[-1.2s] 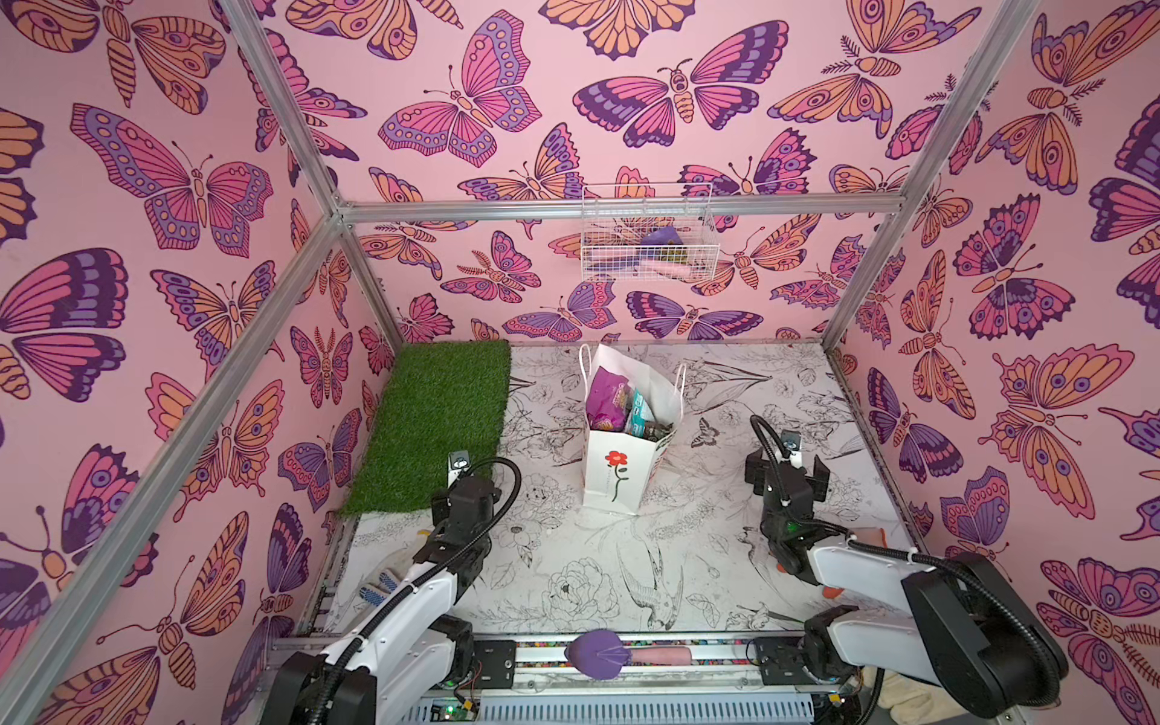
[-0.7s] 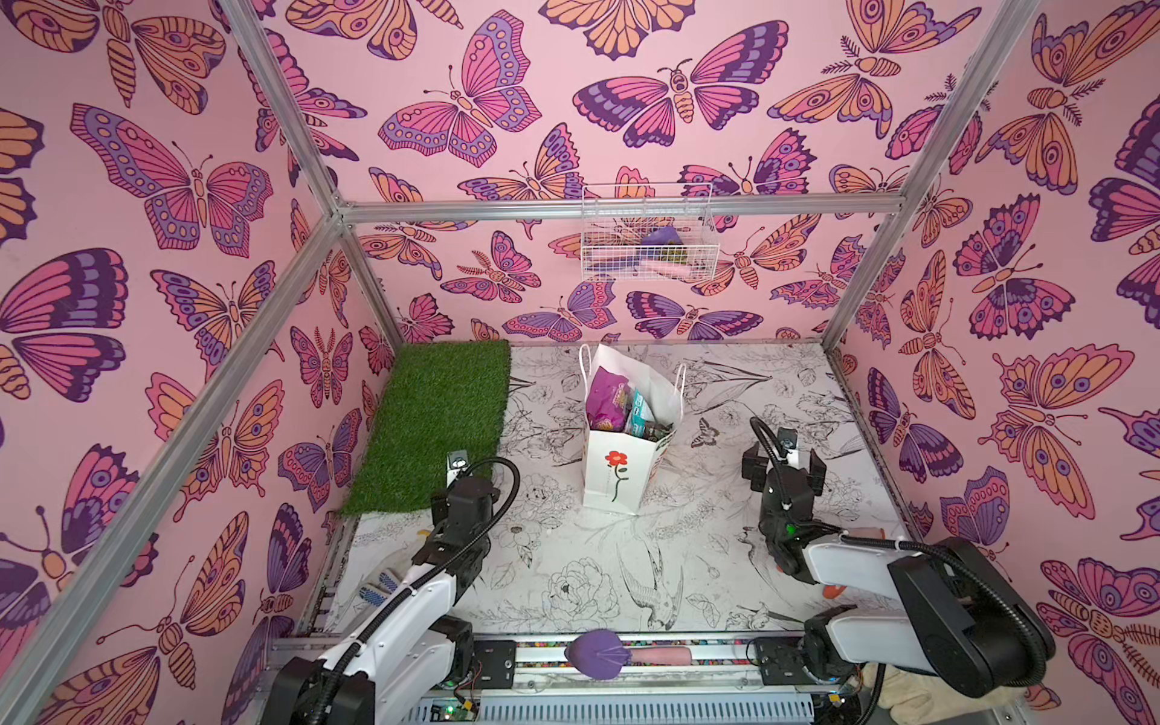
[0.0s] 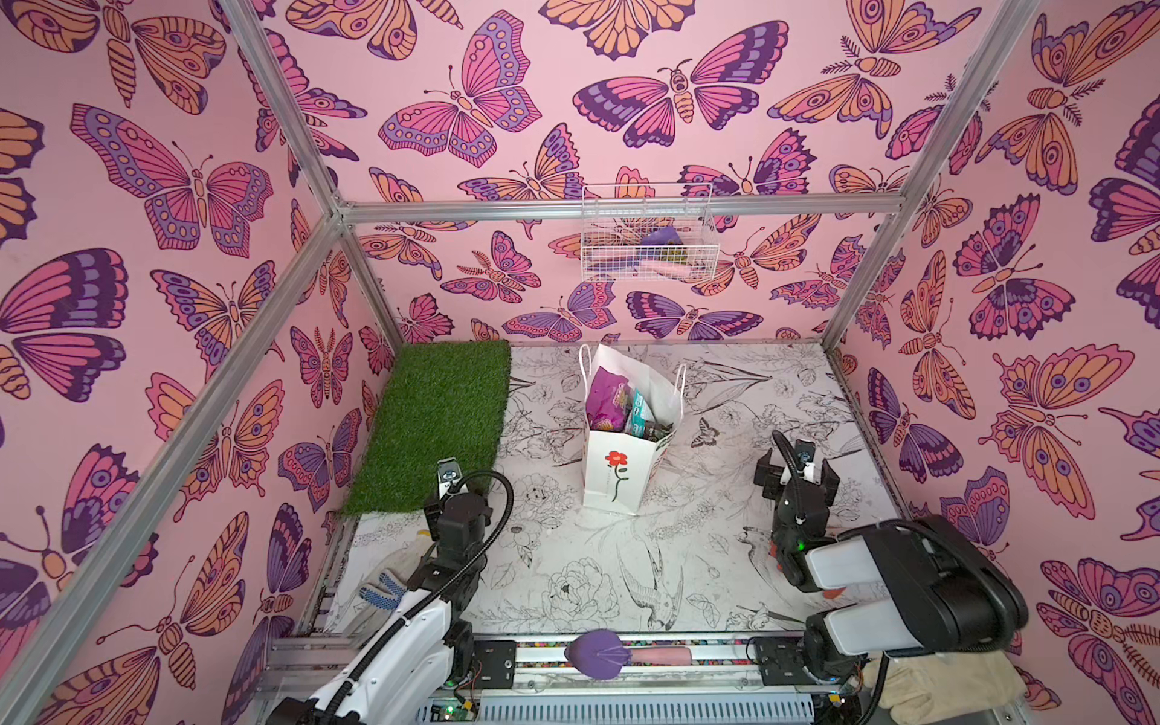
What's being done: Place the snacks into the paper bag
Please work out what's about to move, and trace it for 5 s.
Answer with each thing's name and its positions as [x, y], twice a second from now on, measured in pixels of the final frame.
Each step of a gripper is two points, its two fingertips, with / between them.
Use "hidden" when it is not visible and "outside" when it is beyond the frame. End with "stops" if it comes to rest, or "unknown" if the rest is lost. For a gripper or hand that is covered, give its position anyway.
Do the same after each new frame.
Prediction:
robot's left gripper: [435, 490]/[468, 482] [430, 490]/[464, 480] [436, 478]/[470, 469] [438, 466]/[485, 457] [453, 455]/[500, 454] [455, 454]/[502, 454] [441, 443]/[486, 437] [455, 448]/[499, 448] stops
robot's right gripper: [770, 451]/[821, 461] [755, 451]/[805, 454] [753, 450]/[803, 453] [753, 450]/[803, 453] [762, 435]/[810, 441] [762, 440]/[809, 447] [767, 439]/[814, 447] [759, 439]/[805, 445] stops

